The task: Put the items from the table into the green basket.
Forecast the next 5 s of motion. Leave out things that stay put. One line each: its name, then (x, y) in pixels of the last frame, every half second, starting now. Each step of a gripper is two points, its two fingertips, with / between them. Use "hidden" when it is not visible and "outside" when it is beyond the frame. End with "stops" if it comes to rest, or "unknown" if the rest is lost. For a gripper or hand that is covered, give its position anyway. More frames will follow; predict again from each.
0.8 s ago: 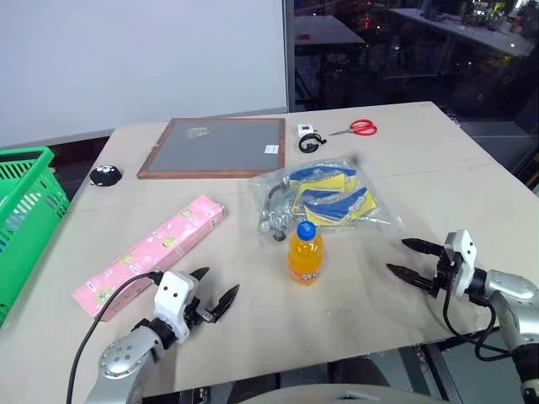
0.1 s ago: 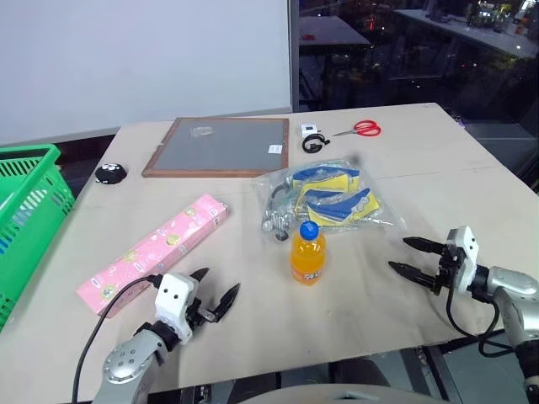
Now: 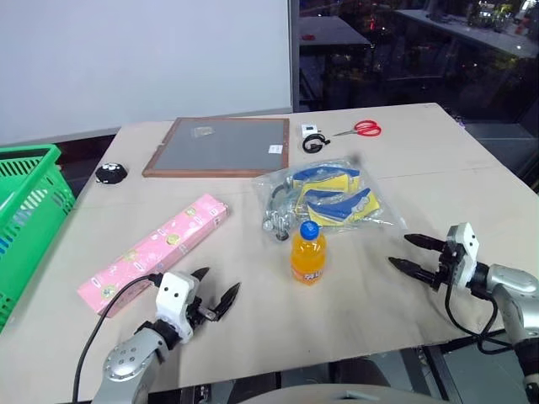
clear plastic bag with yellow and blue items: (324, 199) (322, 197) (323, 196) (322, 195) (355, 184) (429, 185) (462, 192) (454, 194) (469, 205) (479, 209) (480, 210)
orange soda bottle with blue cap: (308, 254) (307, 254) (308, 254) (308, 254) (310, 255) (299, 257) (283, 260) (278, 261) (298, 256) (304, 255) (304, 255)
long pink box: (154, 255) (152, 254) (153, 253) (153, 255) (154, 255) (138, 269) (116, 289) (110, 291) (137, 267) (145, 261) (144, 262)
left gripper: (209, 268)/(240, 283) (217, 252)/(243, 275) (209, 230)/(236, 257) (212, 220)/(240, 248) (223, 191)/(251, 220) (258, 162)/(280, 195) (266, 166)/(284, 199) (227, 186)/(247, 216) (236, 228)/(251, 260) (264, 236)/(279, 269) (294, 238)/(309, 273)
right gripper: (403, 236)/(388, 258) (398, 212)/(384, 244) (402, 191)/(385, 222) (387, 197)/(382, 214) (416, 169)/(416, 177) outside outside (435, 188)/(424, 209) (421, 210)/(425, 240) (427, 227)/(438, 264) (431, 232)/(440, 272)

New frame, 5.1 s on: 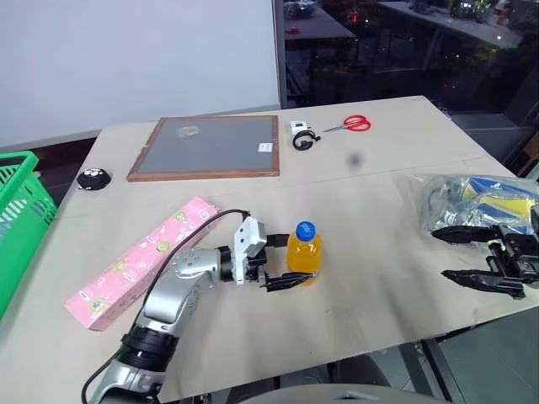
clear plastic bag with yellow and blue items: (480, 210) (476, 205) (491, 210) (491, 218) (493, 219) (495, 221) (490, 217) (486, 214) (486, 214) (484, 212) (491, 219)
orange soda bottle with blue cap: (304, 255) (293, 238) (99, 145) (2, 116) hidden hidden hidden hidden hidden hidden hidden
long pink box: (144, 262) (137, 267) (145, 259) (160, 248) (164, 245) (168, 243) (163, 246) (157, 251) (156, 246) (40, 140) hidden
left gripper: (300, 239)/(315, 274) (296, 227)/(311, 251) (95, 145)/(122, 152) (21, 129)/(41, 132) (75, 153)/(98, 167) (128, 178)/(154, 201) (164, 202)/(191, 226) (173, 217)/(198, 239) (169, 214)/(192, 234) (42, 132)/(58, 142) outside
right gripper: (431, 233)/(440, 273) (430, 235)/(440, 275) (390, 180)/(399, 218) (363, 157)/(370, 191) (359, 167)/(363, 199) (355, 177)/(356, 207) (356, 192)/(356, 223) (358, 198)/(358, 230) (358, 199)/(358, 231) (355, 188)/(357, 223) (348, 174)/(354, 213)

